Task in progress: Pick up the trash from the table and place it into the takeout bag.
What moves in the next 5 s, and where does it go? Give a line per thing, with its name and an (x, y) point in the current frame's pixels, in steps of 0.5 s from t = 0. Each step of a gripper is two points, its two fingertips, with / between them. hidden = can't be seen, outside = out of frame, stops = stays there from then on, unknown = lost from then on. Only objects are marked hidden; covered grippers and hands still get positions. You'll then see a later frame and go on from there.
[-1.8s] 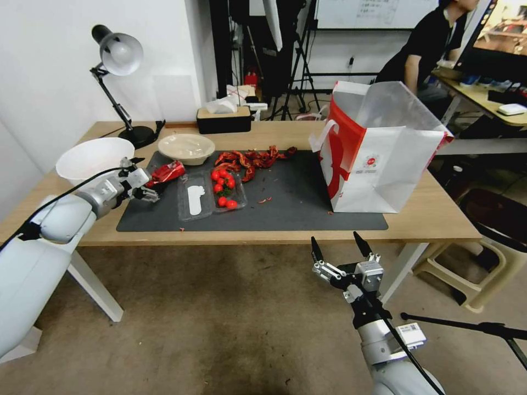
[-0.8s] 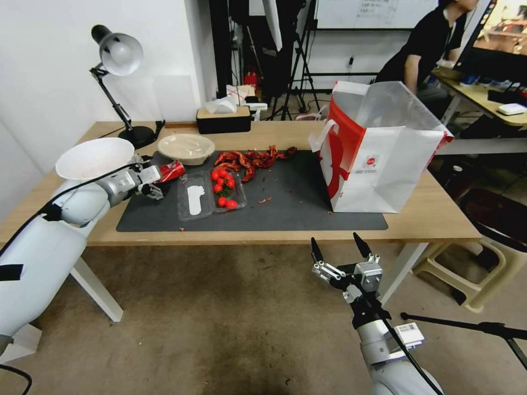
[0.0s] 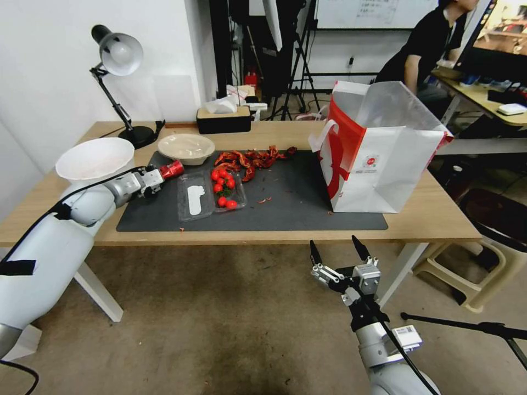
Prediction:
crushed red can: (166, 173) (201, 146) (237, 120) (302, 95) (373, 79) (370, 98) hidden hidden hidden hidden hidden
robot's left gripper: (160, 171)/(164, 178) (164, 165)/(164, 165) (210, 133)/(211, 133) (285, 76)/(285, 76) (366, 79)/(366, 79) (367, 98)/(367, 99) (355, 93)/(365, 114) (281, 80)/(313, 102) (201, 125)/(237, 132) (156, 169)/(195, 170) (130, 216)/(172, 213)
robot's right gripper: (352, 237)/(312, 242) (351, 238)/(311, 243) (351, 238)/(311, 243) (352, 240)/(312, 245) (356, 241)/(315, 245) (356, 242)/(316, 246) (354, 241)/(313, 246) (352, 244)/(312, 248) (350, 245)/(310, 250) (353, 247)/(313, 252) (348, 248)/(308, 253)

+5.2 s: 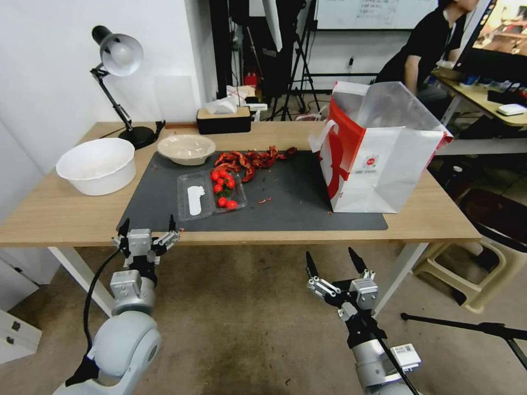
beige oval paper bowl: (187, 148) (187, 148) (187, 148) (187, 148) (187, 148) (187, 148) (187, 148) (188, 147) (204, 132) (285, 79) (356, 43)
robot's left gripper: (130, 220)/(172, 217) (131, 235)/(172, 231) (135, 233)/(175, 228) (156, 195)/(182, 176) (154, 172)/(173, 150) (164, 166)/(181, 144) (172, 165)/(186, 145) (176, 156)/(181, 148) (178, 134)/(179, 133) (249, 59)/(251, 58) (341, 36)/(343, 37)

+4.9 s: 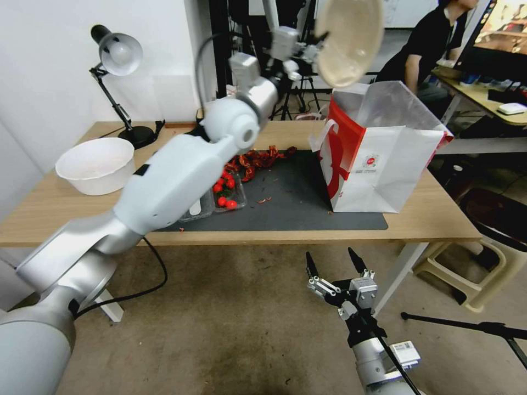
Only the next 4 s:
beige oval paper bowl: (350, 37) (380, 64) (382, 118) hidden hidden hidden hidden hidden hidden
robot's left gripper: (329, 31)/(332, 32) (366, 61)/(368, 63) (352, 57)/(372, 73) (331, 58)/(367, 82) (201, 122)/(237, 133) (142, 192)/(182, 193) (123, 231)/(166, 229) (129, 242)/(171, 240) (127, 248)/(170, 244)
robot's right gripper: (348, 249)/(308, 254) (349, 248)/(309, 253) (349, 248)/(309, 252) (349, 248)/(309, 252) (354, 246)/(313, 250) (360, 246)/(318, 248) (365, 248)/(323, 249) stops

